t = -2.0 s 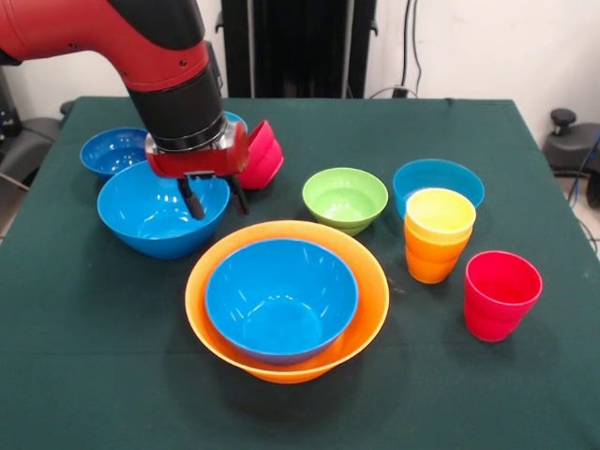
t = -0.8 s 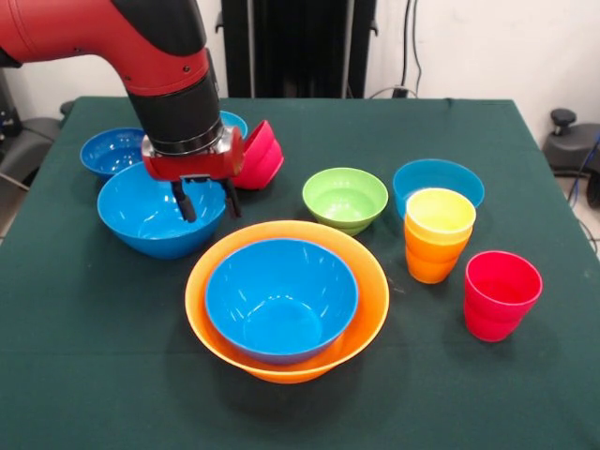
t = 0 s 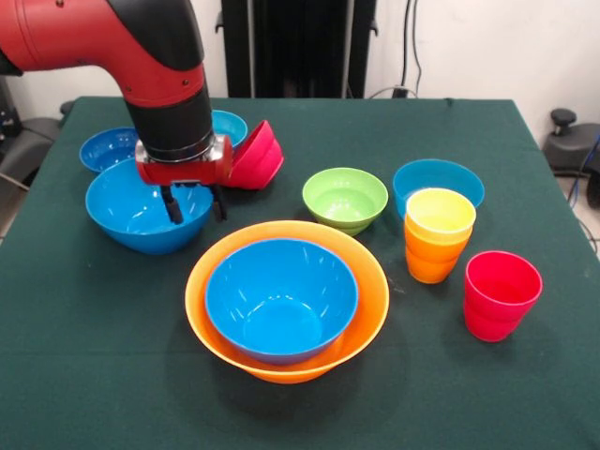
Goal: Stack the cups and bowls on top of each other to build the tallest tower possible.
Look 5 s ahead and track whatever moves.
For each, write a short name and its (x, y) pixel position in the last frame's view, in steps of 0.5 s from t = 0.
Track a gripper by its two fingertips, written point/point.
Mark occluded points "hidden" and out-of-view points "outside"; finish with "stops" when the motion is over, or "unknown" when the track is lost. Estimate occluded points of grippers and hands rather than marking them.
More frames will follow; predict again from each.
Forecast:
large blue bowl: (150, 204) (138, 202) (127, 201) (121, 200) (99, 196) (89, 166) (96, 159) (112, 155) (116, 157) (111, 154) (132, 165)
gripper: (223, 221)/(191, 223) (215, 223)/(185, 224) (201, 224)/(187, 224) (198, 222)/(184, 222) (167, 200)/(167, 200) (156, 167)/(156, 167) (162, 158)/(162, 158) (176, 150)/(176, 150) (183, 149)/(183, 149) (183, 146)/(183, 146) (209, 155)/(209, 155)

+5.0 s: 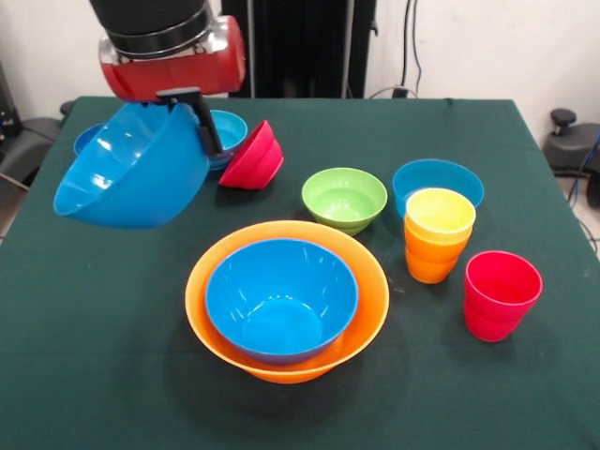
large blue bowl: (132, 165) (165, 183) (188, 199) (196, 209) (205, 220) (242, 242) (264, 255) (282, 286) stops
gripper: (214, 158)/(214, 158) (256, 178)/(256, 178) (284, 195)/(284, 195) (281, 205)/(281, 205) (290, 222)/(290, 222) (320, 240)/(320, 240) (349, 241)/(326, 245) (366, 227)/(326, 233) (360, 210)/(319, 217) (379, 159)/(336, 168) (404, 126)/(363, 135)

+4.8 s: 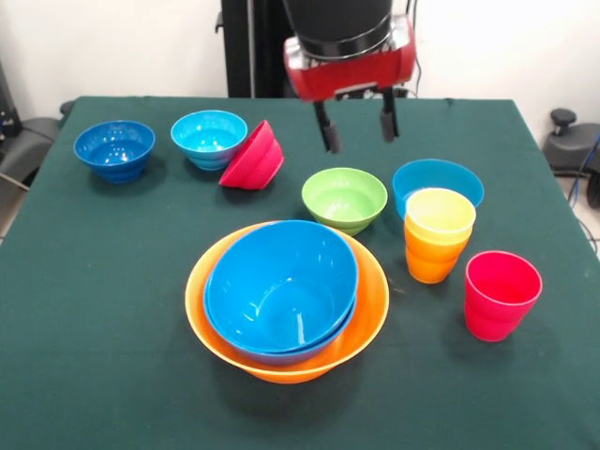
gripper: (390, 141)/(347, 149) (417, 122)/(377, 132) (428, 136)/(391, 146) (426, 157)/(391, 166) (405, 181)/(373, 189) (383, 192)/(353, 200) (375, 198)/(346, 205) (374, 197)/(346, 204) (376, 197)/(348, 204) (377, 193)/(347, 200) (379, 189)/(347, 195)

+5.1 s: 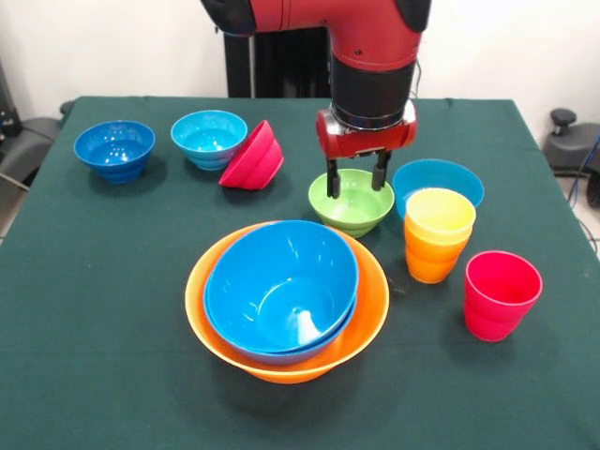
small green bowl: (352, 202) (352, 202) (352, 202) (352, 202) (352, 202) (362, 198) (371, 192) (356, 183) (345, 186) (344, 193) (344, 197)
translucent blue bowl: (438, 195) (438, 195) (438, 195) (438, 195) (438, 195) (444, 193) (435, 182) (425, 186) (415, 188) (402, 178) (388, 151)
gripper: (380, 188)/(348, 195) (392, 189)/(360, 195) (412, 186)/(381, 194) (422, 186)/(391, 194) (424, 193)/(395, 201) (420, 193)/(393, 201) (408, 198)/(392, 202) (397, 201)/(397, 201) (386, 202)/(386, 202) (370, 190)/(370, 190) (343, 157)/(343, 157)

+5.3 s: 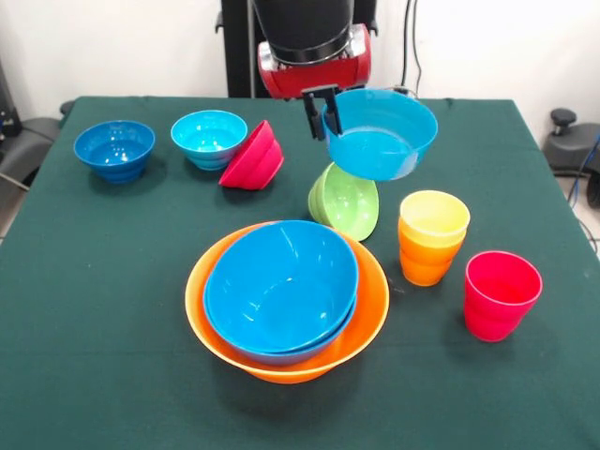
translucent blue bowl: (380, 134) (385, 127) (350, 126) (300, 132) (269, 155) (263, 180) (275, 197) (280, 214) (270, 229) (268, 242) (273, 265)
gripper: (336, 133)/(336, 133) (336, 131)/(336, 131) (288, 128)/(288, 128) (232, 139)/(232, 139) (214, 167)/(214, 167) (220, 183)/(220, 183) (232, 206)/(232, 206) (232, 221)/(232, 221) (220, 233)/(220, 233) (224, 249)/(224, 249) (237, 251)/(226, 252)

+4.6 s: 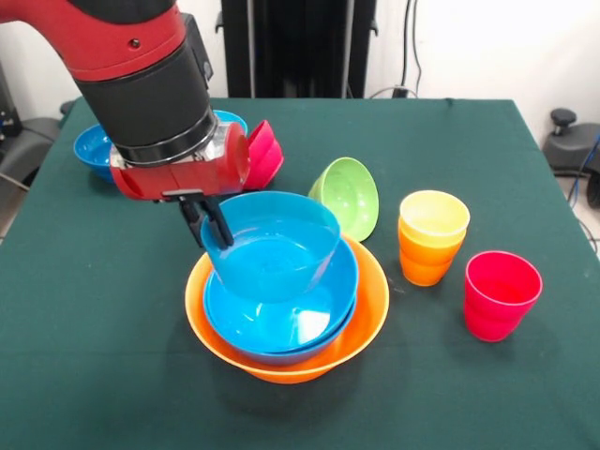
translucent blue bowl: (270, 246) (274, 270) (278, 294) (279, 299) stops
gripper: (224, 249)/(224, 249) (236, 252)/(227, 252) (244, 248)/(202, 251) (237, 219)/(193, 223) (268, 138)/(223, 143) (310, 105)/(268, 110) (325, 123)/(284, 128) (329, 142)/(290, 147) (340, 151)/(304, 158) (350, 165)/(315, 172) (356, 181)/(322, 188)

